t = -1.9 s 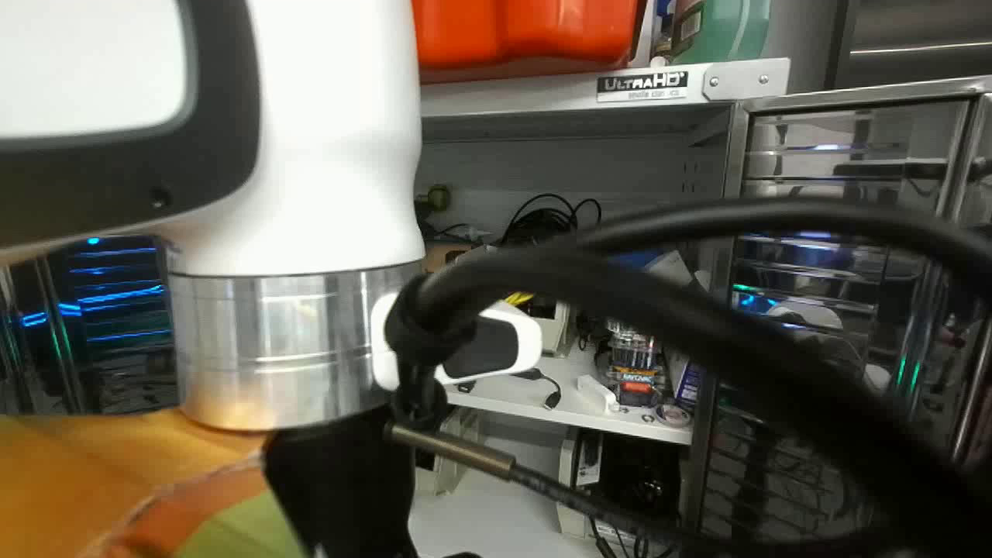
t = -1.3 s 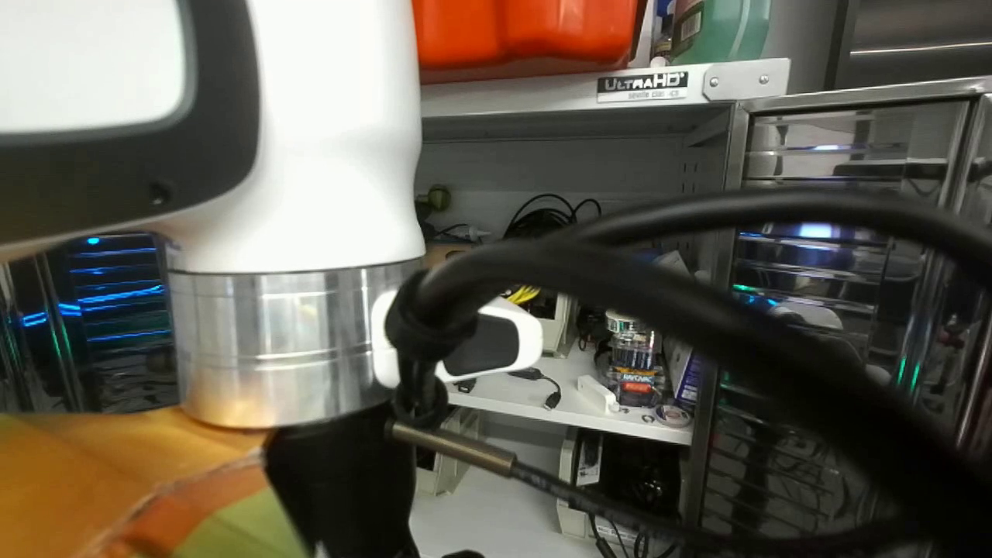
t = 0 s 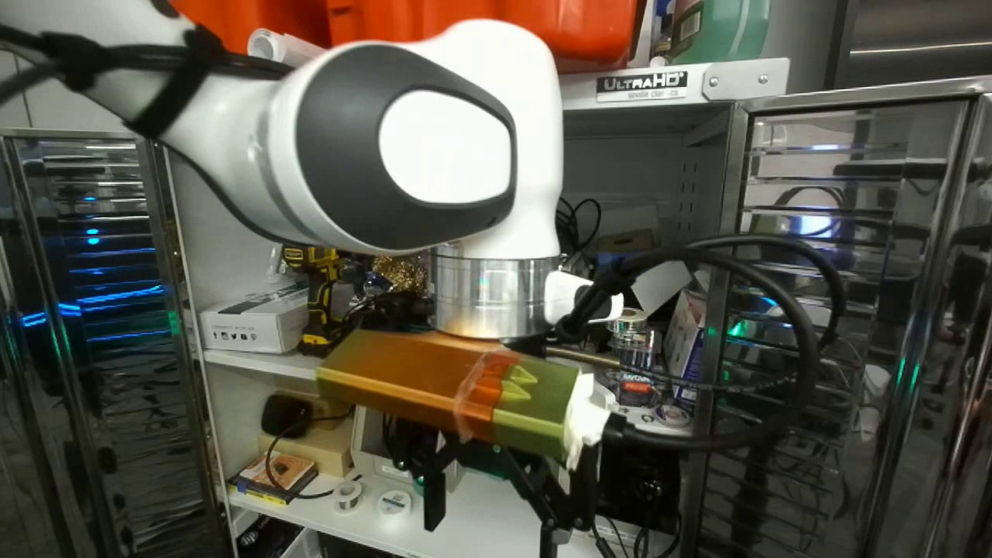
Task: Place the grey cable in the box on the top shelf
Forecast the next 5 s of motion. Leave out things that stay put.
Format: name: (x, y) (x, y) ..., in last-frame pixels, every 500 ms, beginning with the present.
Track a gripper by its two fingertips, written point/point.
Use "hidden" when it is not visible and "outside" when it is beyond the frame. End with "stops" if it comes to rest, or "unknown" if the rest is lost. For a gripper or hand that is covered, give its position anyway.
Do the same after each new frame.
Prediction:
dark grey adapter cable: hidden hidden (502, 380) (502, 380) (502, 380) (502, 380) (502, 380) (499, 378) (496, 380) (499, 368) (477, 366)
gripper: outside/(438, 530) (573, 498)/(490, 478) (577, 431)/(507, 418) (573, 401)/(511, 384) (580, 396)/(520, 384) (580, 398)/(522, 390) (574, 397)/(529, 391) (559, 396)/(548, 395) (555, 398)/(550, 398) (556, 369)/(551, 368) (531, 345)/(526, 345)

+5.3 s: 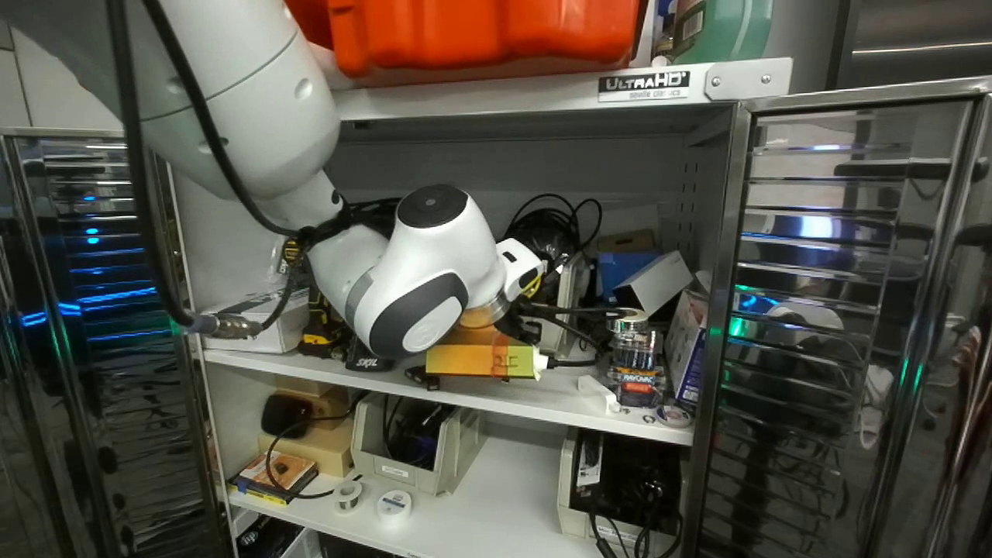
dark grey adapter cable: (465, 366) hidden hidden (499, 318) (512, 296) (525, 284) (535, 282) (545, 281) (548, 284) (544, 287) (541, 288)
gripper: (513, 356)/(508, 356) (523, 375)/(518, 375) (511, 296)/(506, 297) (533, 244)/(528, 245) (514, 202)/(509, 203) (512, 190)/(507, 190) (525, 198)/(520, 198) (536, 227)/(531, 226) (552, 248)/(524, 247) (561, 264)/(514, 263) (519, 288)/(471, 286)

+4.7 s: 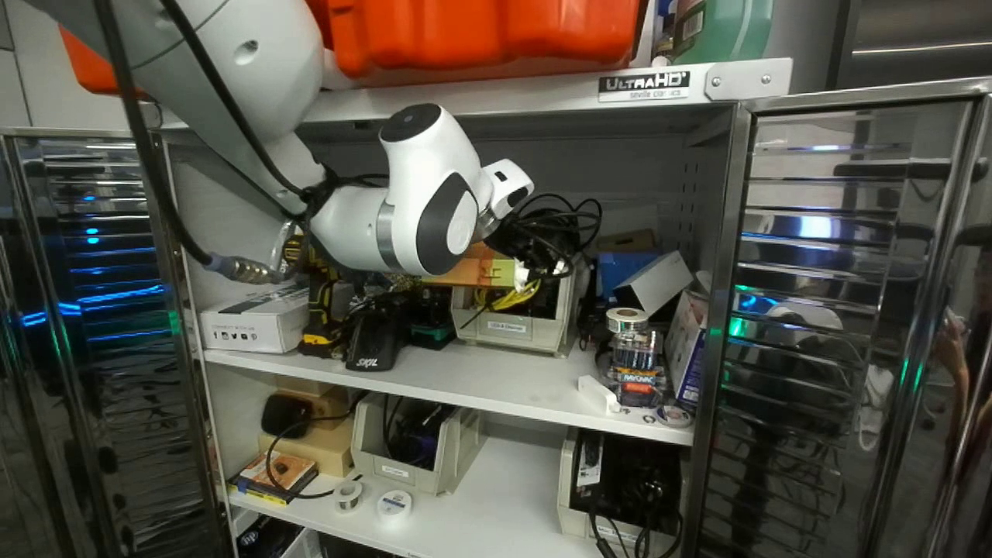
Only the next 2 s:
gripper: (537, 274)/(491, 272) (518, 312)/(468, 309) (497, 413)/(432, 405) (425, 494)/(338, 479) (392, 555)/(280, 534)

